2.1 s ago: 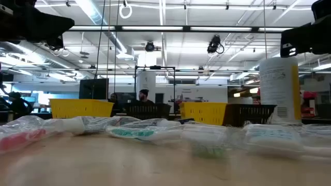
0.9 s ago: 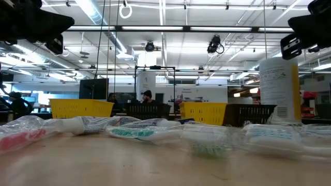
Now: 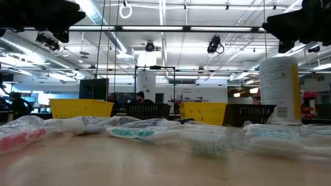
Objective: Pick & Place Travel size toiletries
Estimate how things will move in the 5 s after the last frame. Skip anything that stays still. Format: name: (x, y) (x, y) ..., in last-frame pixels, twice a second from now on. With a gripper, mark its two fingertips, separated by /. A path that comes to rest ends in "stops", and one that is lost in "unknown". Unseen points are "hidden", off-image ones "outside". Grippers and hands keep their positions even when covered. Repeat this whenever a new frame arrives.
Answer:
robot's left gripper: (86, 15)/(80, 8) (79, 48)/(66, 41) (65, 96)/(45, 95) (67, 124)/(46, 129) (63, 126)/(54, 128) (84, 97)/(81, 98) (105, 67)/(107, 67) (96, 98)/(98, 98) (90, 109)/(93, 109) (89, 110)/(95, 110) (117, 84)/(122, 83)
robot's right gripper: (267, 21)/(261, 27) (264, 39)/(254, 51) (260, 40)/(253, 51) (260, 40)/(253, 50) (260, 40)/(253, 51) (260, 41)/(253, 50) (259, 41)/(254, 50) (259, 42)/(254, 49) (260, 41)/(253, 50) (260, 41)/(253, 51) (255, 45)/(249, 55)

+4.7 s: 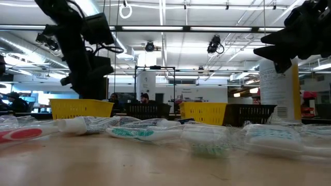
small pack of hairpins: (201, 125) (201, 125) (201, 125) (201, 125) (194, 117) (181, 101) (151, 66) (152, 65) (152, 66) (150, 71) (147, 82)
robot's left gripper: (96, 104)/(102, 104) (126, 73)/(131, 71) (136, 61)/(140, 58) (139, 57)/(142, 54) (139, 54)/(141, 49) (142, 43)/(142, 35) (142, 49)/(142, 40) (144, 63)/(144, 57) (144, 63)/(144, 61) (145, 65)/(146, 64) (142, 74)/(145, 73)
robot's right gripper: (260, 42)/(254, 52) (247, 43)/(241, 54) (215, 81)/(214, 87) (212, 129)/(210, 130) (210, 132)/(209, 131) (177, 100)/(177, 99) (149, 68)/(150, 67) (146, 64)/(147, 63) (147, 65)/(148, 65) (161, 87)/(164, 85) (185, 109)/(189, 107)

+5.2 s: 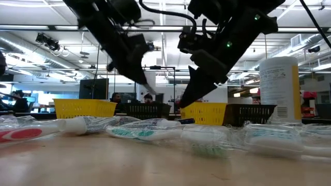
wrapped blue toothbrush: (314, 129) (314, 129) (314, 129) (314, 129) (314, 129) (314, 129) (314, 129) (314, 129) (313, 128) (293, 101) (234, 82)
robot's left gripper: (143, 85)/(146, 85) (142, 109)/(146, 110) (146, 103)/(151, 105) (136, 66)/(139, 66) (117, 84)/(118, 85) (124, 85)/(125, 84) (125, 83)/(126, 80) (127, 80)/(129, 77) stops
robot's right gripper: (181, 106)/(185, 104) (179, 104)/(182, 103) (177, 103)/(181, 102) (171, 98)/(176, 98) (176, 101)/(175, 101) (200, 117)/(196, 117) (253, 114)/(241, 117) outside/(330, 127) outside (306, 109)/(306, 109) (198, 58)/(199, 59)

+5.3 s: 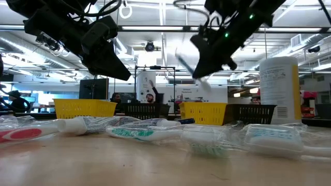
wrapped blue toothbrush: (192, 72) (194, 85) (195, 98) (195, 105) stops
white toothpaste tube: (115, 123) (115, 123) (115, 123) (115, 123) (115, 123) (115, 123) (115, 123) (115, 123) (116, 123) (136, 110) (159, 87)
white toothpaste tube: (89, 125) (89, 125) (89, 125) (89, 125) (89, 125) (89, 125) (89, 125) (91, 124) (98, 123) stops
robot's left gripper: (128, 79)/(130, 76) (128, 79)/(130, 76) (128, 79)/(130, 76) (128, 78)/(130, 76) (128, 79)/(130, 75) (131, 56)/(131, 47) (124, 95)/(125, 91) (119, 113)/(121, 112) (116, 124)/(117, 124) (127, 117)/(128, 116) (155, 89)/(157, 87)
robot's right gripper: (193, 81)/(194, 81) (197, 106)/(199, 106) (195, 107)/(202, 108) (187, 84)/(193, 86) (188, 78)/(190, 83) (187, 71)/(188, 77) (186, 70)/(187, 76) (186, 69)/(187, 76) (186, 70)/(187, 75) (182, 75)/(181, 82) (177, 84)/(175, 91)

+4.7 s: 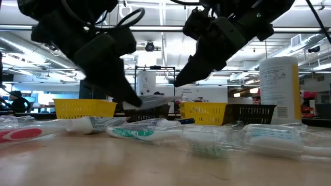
white toothpaste tube: (148, 102) (167, 77) (168, 76) (167, 78) (169, 78) (189, 84) (226, 80) (239, 93) hidden hidden hidden
robot's left gripper: (141, 105)/(141, 104) (162, 81)/(163, 79) (162, 81)/(163, 79) (160, 83)/(161, 81) (157, 86)/(159, 84) (156, 87)/(158, 85) (157, 86)/(159, 84) (157, 86)/(160, 83) (157, 86)/(160, 83) (157, 60)/(159, 55) (146, 62)/(149, 55)
robot's right gripper: (178, 79)/(175, 85) (175, 82)/(172, 89) (174, 84)/(173, 88) (174, 84)/(173, 87) (174, 86)/(174, 88) (197, 89)/(196, 90) (232, 79)/(235, 78) (238, 109)/(242, 109) (227, 105)/(235, 105) (200, 70)/(202, 76) (204, 57)/(202, 65)

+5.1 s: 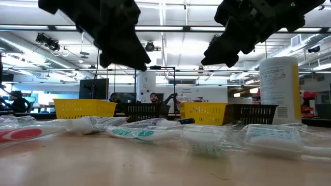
dark blue marker: (172, 122) (172, 122) (173, 122) (169, 122) (167, 122) (160, 113) (127, 75) (100, 79) (95, 96) hidden hidden
robot's left gripper: (146, 70)/(150, 64) (169, 108)/(174, 105) (174, 127)/(179, 128) (178, 117)/(183, 118) (164, 129)/(168, 131) (162, 123)/(163, 124) (128, 68)/(130, 68) (95, 88)/(97, 88) (95, 103)/(99, 104) (99, 102)/(104, 103) (116, 77)/(121, 77)
robot's right gripper: (205, 56)/(202, 63) (204, 58)/(202, 64) (204, 59)/(203, 64) (204, 60)/(203, 64) (205, 61)/(204, 66) (205, 61)/(204, 66) (205, 62)/(204, 66) (205, 62)/(204, 66) (205, 62)/(204, 66) (214, 69)/(210, 73) (231, 110)/(218, 108)

